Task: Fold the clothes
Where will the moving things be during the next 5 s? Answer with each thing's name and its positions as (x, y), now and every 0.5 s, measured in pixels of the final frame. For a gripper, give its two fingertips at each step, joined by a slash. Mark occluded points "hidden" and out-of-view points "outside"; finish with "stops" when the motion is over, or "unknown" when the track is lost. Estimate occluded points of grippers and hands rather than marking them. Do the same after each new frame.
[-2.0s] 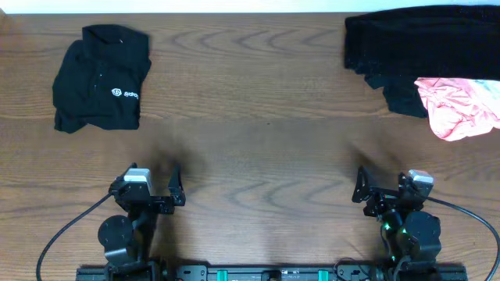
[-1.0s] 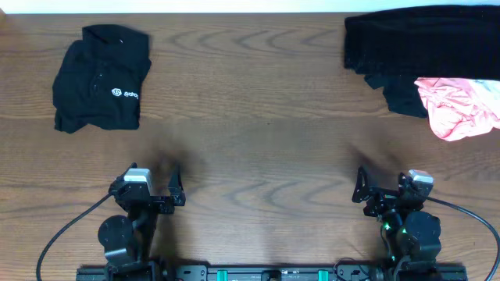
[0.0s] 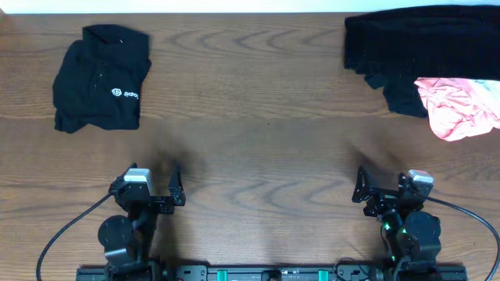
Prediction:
black buttoned skirt: (426, 43) (426, 43) (426, 43) (426, 43) (426, 43) (426, 43) (426, 43) (426, 43) (426, 43) (418, 36) (408, 28)
small black garment: (395, 87) (395, 87) (395, 87) (395, 87) (395, 87) (395, 87) (395, 87) (395, 87) (396, 87) (391, 89) (384, 92)
white garment: (473, 66) (473, 66) (473, 66) (473, 66) (473, 66) (473, 66) (473, 66) (473, 66) (473, 66) (467, 64) (459, 62)
robot's right gripper: (363, 168)/(399, 175) (363, 167)/(399, 174) (346, 171)/(376, 174) (345, 145)/(375, 148) (349, 58)/(389, 62) (337, 42)/(375, 39) (337, 56)/(371, 53) (353, 55)/(387, 53) (361, 62)/(391, 60) (378, 47)/(379, 47) outside

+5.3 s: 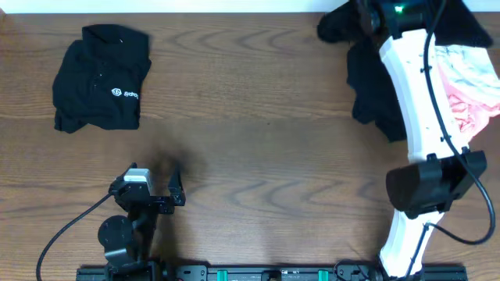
black buttoned skirt: (402, 23) (362, 34) (308, 50) (190, 72) (142, 90) (222, 99) (302, 108) stops
pink garment: (448, 99) (445, 99) (441, 98) (441, 98) (441, 98) (441, 98) (441, 98) (441, 98) (441, 92) stops
white garment: (455, 60) (451, 57) (448, 56) (447, 55) (447, 55) (447, 55) (447, 55) (447, 55) (447, 55) (449, 52) (448, 48)
robot's right gripper: outside outside outside (173, 3)/(174, 3) (183, 29)/(184, 29) (323, 32)/(367, 41) (404, 60)/(405, 61) (395, 100)/(395, 100) (403, 99)/(403, 99) (431, 101)/(431, 101) (422, 92)/(425, 95)

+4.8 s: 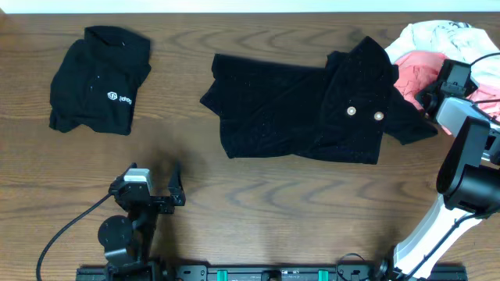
black buttoned skirt: (302, 108) (302, 108) (302, 108) (310, 104) (332, 99) (332, 99) (332, 99) (331, 98) (319, 100) (291, 107) (291, 107)
small black garment: (380, 99) (379, 99) (379, 98) (388, 99) (412, 105) (412, 105) (414, 106) (416, 107) (409, 105) (391, 101) (391, 101)
pink garment: (442, 91) (445, 89) (448, 88) (453, 87) (463, 89) (463, 90) (463, 91) (463, 91) (461, 91) (456, 91) (456, 91)
white garment: (450, 50) (449, 49) (449, 49) (453, 48) (461, 45) (461, 45) (461, 45) (461, 45) (459, 45) stops
robot's right gripper: (436, 102)/(436, 102) (400, 72)/(410, 77) (383, 80)/(383, 80) (400, 80)/(400, 80) (428, 85)/(429, 86) (422, 33)/(451, 55) (322, 44)/(322, 44) (283, 72)/(283, 72) (243, 88)/(243, 88) (222, 108)/(222, 108) (344, 69)/(346, 70)

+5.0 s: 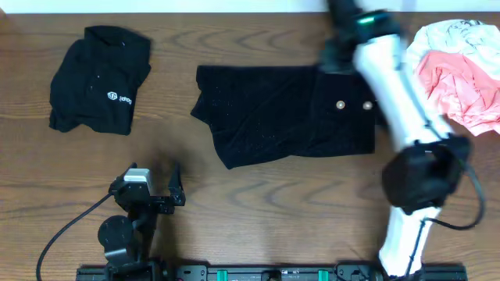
black buttoned skirt: (291, 107) (291, 107) (291, 107) (291, 107) (291, 108) (291, 108) (291, 108) (291, 108) (291, 108) (292, 100) (295, 90)
small black garment: (391, 101) (390, 96) (390, 90) (399, 83) (437, 74) (450, 76) (449, 85) stops
robot's right gripper: (344, 69)/(346, 70) (390, 106)/(412, 111) (388, 113)/(388, 113) (446, 43)/(446, 43) outside outside (475, 38)/outside (363, 39)/(398, 56) (332, 66)/(357, 85) (329, 81)/(333, 85) (327, 40)/(328, 40)

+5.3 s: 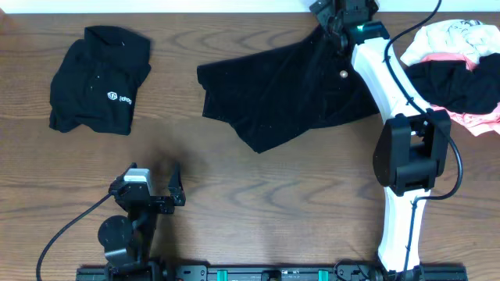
black buttoned skirt: (296, 84) (297, 82) (297, 81) (297, 81) (308, 102) (319, 118) (322, 121) stops
robot's left gripper: (137, 163)/(177, 165) (137, 163)/(177, 165) (137, 161)/(178, 163) (139, 161)/(179, 164) (139, 161)/(179, 164) (139, 161)/(179, 164) (152, 156)/(191, 165) (205, 136)/(236, 156) (223, 149)/(251, 164) (236, 157)/(261, 165) (244, 161)/(268, 166)
robot's right gripper: (321, 4)/(340, 33) (340, 51)/(366, 60) (360, 90)/(360, 90) (347, 106)/(347, 106) (351, 135)/(351, 135) (356, 165)/(356, 165) (370, 119)/(370, 119) (402, 119)/(402, 119) stops

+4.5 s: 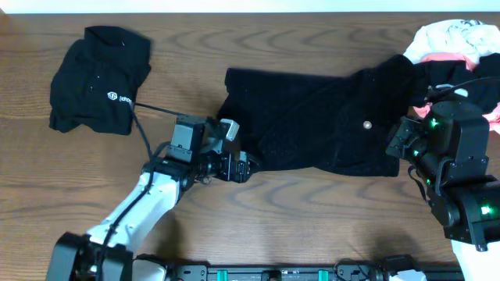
black buttoned skirt: (322, 121) (322, 121) (322, 121) (322, 120) (326, 115) (325, 110) (318, 103) (316, 100) (314, 97) stops
robot's left gripper: (236, 157)/(261, 165) (244, 161)/(268, 166) (252, 159)/(275, 163) (264, 144)/(265, 144) (236, 89)/(237, 89) (231, 57)/(232, 57) (235, 28)/(236, 28) outside (196, 39)/(223, 40) (211, 92)/(211, 92) (224, 115)/(224, 115)

